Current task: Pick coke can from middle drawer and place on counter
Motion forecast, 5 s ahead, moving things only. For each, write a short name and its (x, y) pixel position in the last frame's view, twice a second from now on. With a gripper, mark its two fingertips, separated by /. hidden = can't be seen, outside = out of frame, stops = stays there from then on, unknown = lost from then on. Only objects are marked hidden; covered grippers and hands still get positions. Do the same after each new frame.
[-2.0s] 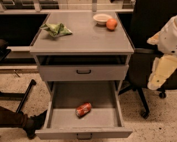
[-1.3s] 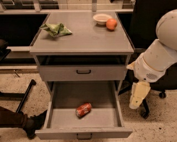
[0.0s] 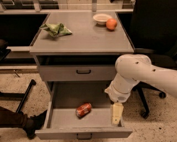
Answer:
robot gripper with yellow fingers: (105, 91)/(115, 125) (101, 92)/(112, 124) (88, 93)/(100, 122) (85, 94)/(97, 122) (83, 92)/(96, 119) (81, 91)/(93, 117) (80, 90)/(92, 116) (80, 90)/(91, 116) (81, 91)/(91, 115) (83, 93)/(91, 116) (83, 96)/(91, 119)

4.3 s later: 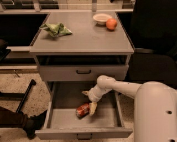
red coke can: (84, 110) (84, 110) (84, 110) (83, 110) (81, 111) (81, 112) (80, 113) (82, 110) (84, 108) (84, 103) (82, 97)
robot gripper with yellow fingers: (82, 92)/(91, 115) (83, 95)/(91, 117) (83, 98)/(90, 121) (81, 101)/(89, 123) (80, 104)/(86, 123) (80, 106)/(85, 121) (81, 108)/(84, 119) (83, 104)/(86, 117) (84, 100)/(89, 116) (84, 95)/(88, 111) (82, 89)/(87, 105)

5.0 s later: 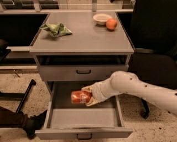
red coke can: (82, 97) (77, 84) (72, 70) (71, 64) (76, 49) (82, 38) (87, 34) (88, 36) stops
robot gripper with yellow fingers: (82, 89)/(87, 105) (76, 75)/(83, 92) (71, 61)/(78, 78) (71, 55)/(78, 72) (76, 40)/(83, 57) (83, 29)/(89, 45) (89, 27)/(94, 42) (89, 28)/(94, 44) stops

